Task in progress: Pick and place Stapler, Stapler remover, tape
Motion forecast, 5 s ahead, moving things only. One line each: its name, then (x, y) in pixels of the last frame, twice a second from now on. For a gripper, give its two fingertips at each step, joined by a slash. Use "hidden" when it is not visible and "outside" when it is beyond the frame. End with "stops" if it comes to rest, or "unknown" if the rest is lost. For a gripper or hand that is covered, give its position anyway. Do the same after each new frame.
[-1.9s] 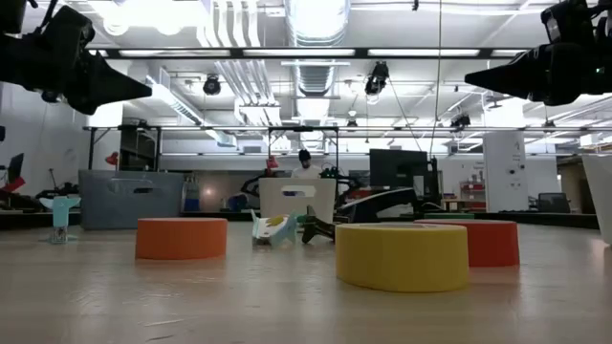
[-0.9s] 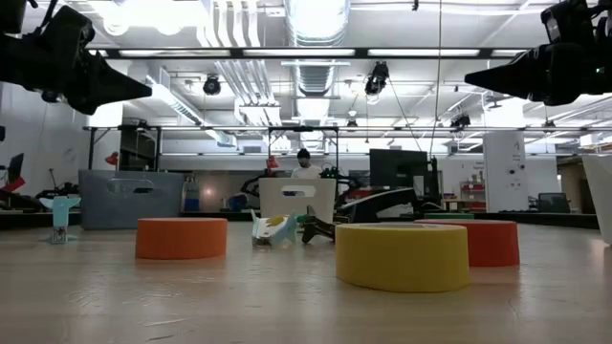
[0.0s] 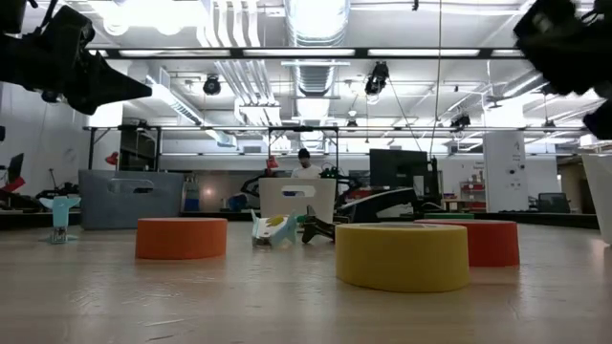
green tape roll: (448, 224) (448, 224) (448, 224) (448, 224) (448, 224) (448, 224) (438, 208) (411, 177) (335, 123) (301, 162) (299, 191)
right gripper: (541, 90)/(549, 93) (507, 92)/(514, 95) (474, 93)/(478, 96) (450, 114)/(455, 120) (445, 165)/(458, 173) (450, 211)/(467, 214) (445, 206)/(456, 207) (419, 179)/(427, 180) (340, 125)/(346, 127) (305, 163)/(311, 165) (305, 191)/(312, 192)

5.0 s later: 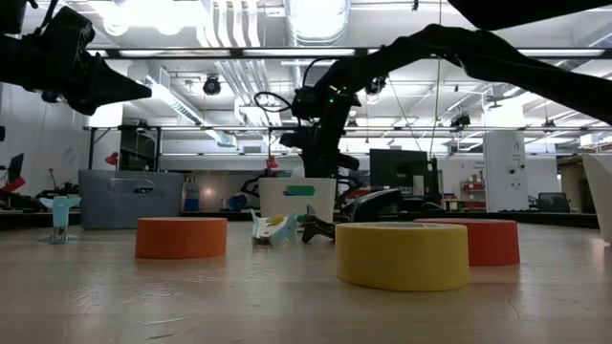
red tape roll: (467, 243) (467, 243) (467, 243) (467, 243) (467, 243) (467, 243) (467, 243) (459, 242) (447, 234) (367, 160) (294, 95)
right gripper: (305, 191)/(312, 192) (302, 190)/(317, 192) (324, 162)/(344, 166) (346, 133)/(371, 140) (367, 105)/(398, 115) (408, 149)/(428, 155) (449, 193)/(458, 195) (447, 225)/(454, 225) (438, 244)/(445, 243) (368, 173)/(374, 174) (298, 106)/(304, 109)

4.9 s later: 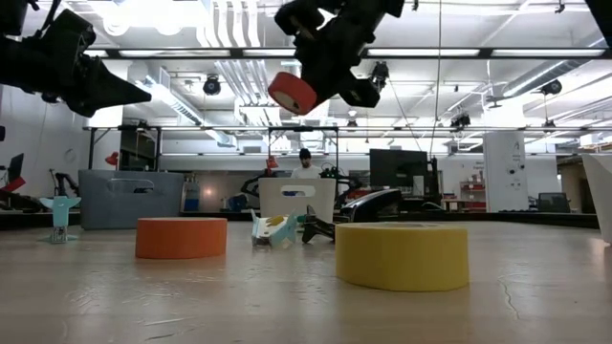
red tape roll: (293, 94) (298, 100) (306, 140) (303, 160) (301, 179) (300, 194) (300, 201) hidden hidden hidden hidden
right gripper: (296, 106)/(302, 108) (303, 107)/(310, 112) (311, 144)/(317, 149) (310, 163)/(316, 166) (309, 181)/(315, 183) (306, 192)/(317, 193) (303, 186)/(320, 186) (302, 151)/(312, 153) (316, 104)/(323, 114) (370, 140)/(378, 147) (390, 189)/(397, 192)

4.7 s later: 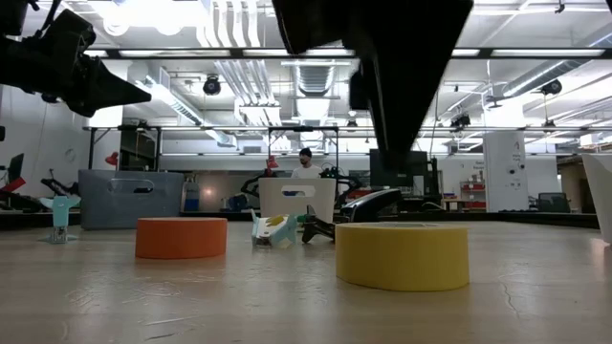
yellow tape roll: (402, 256) (402, 256) (402, 256) (413, 230) (317, 125) (284, 107) (288, 127) (302, 162) (304, 182) (302, 194) hidden
right gripper: (388, 166)/(398, 174) (391, 204)/(396, 204) (393, 241)/(395, 235) (406, 265)/(412, 263) (318, 154)/(325, 152) (289, 118)/(295, 120) (293, 132)/(299, 134) (307, 166)/(312, 168) (308, 185)/(314, 186) (306, 194)/(314, 195) (304, 187)/(318, 189)

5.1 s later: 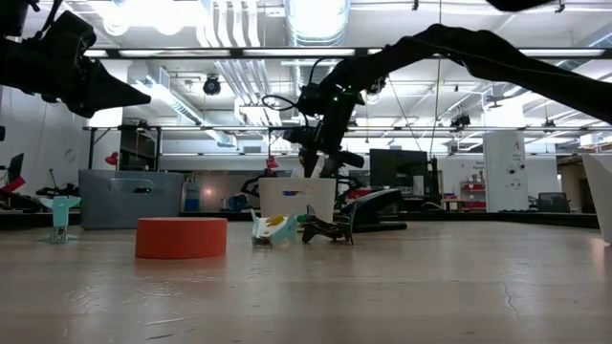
orange tape roll: (181, 238) (181, 238) (181, 238) (181, 238) (181, 238) (181, 236) (179, 212) (174, 141) (229, 151) (284, 162) (299, 182)
right gripper: (303, 185)/(318, 188) (265, 149)/(277, 157) (227, 112)/(235, 125) (211, 155)/(223, 167) (196, 198)/(210, 207) (187, 235)/(195, 238) (184, 217)/(192, 219) (183, 150)/(191, 152) (237, 158)/(244, 160) (290, 166)/(297, 168) (306, 184)/(313, 186)

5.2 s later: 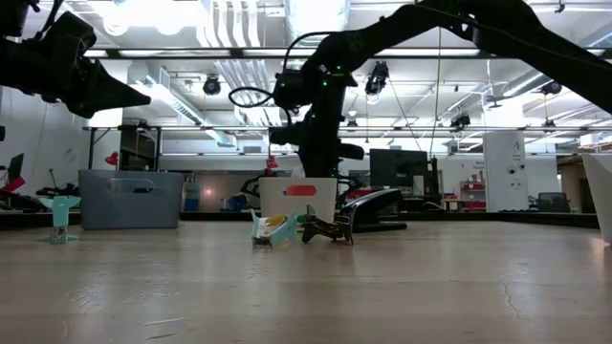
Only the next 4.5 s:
black stapler: (373, 211) (373, 211) (373, 211) (373, 211) (373, 211) (375, 211) (375, 208) (374, 182) (390, 105) (499, 36)
right gripper: (308, 193)/(316, 194) (308, 194)/(323, 194) (331, 188)/(345, 186) (354, 182)/(366, 178) (370, 185)/(382, 179) (371, 207)/(383, 201) (374, 209)/(385, 206) (372, 181)/(383, 178) (390, 99)/(402, 96) (506, 27)/(520, 23)

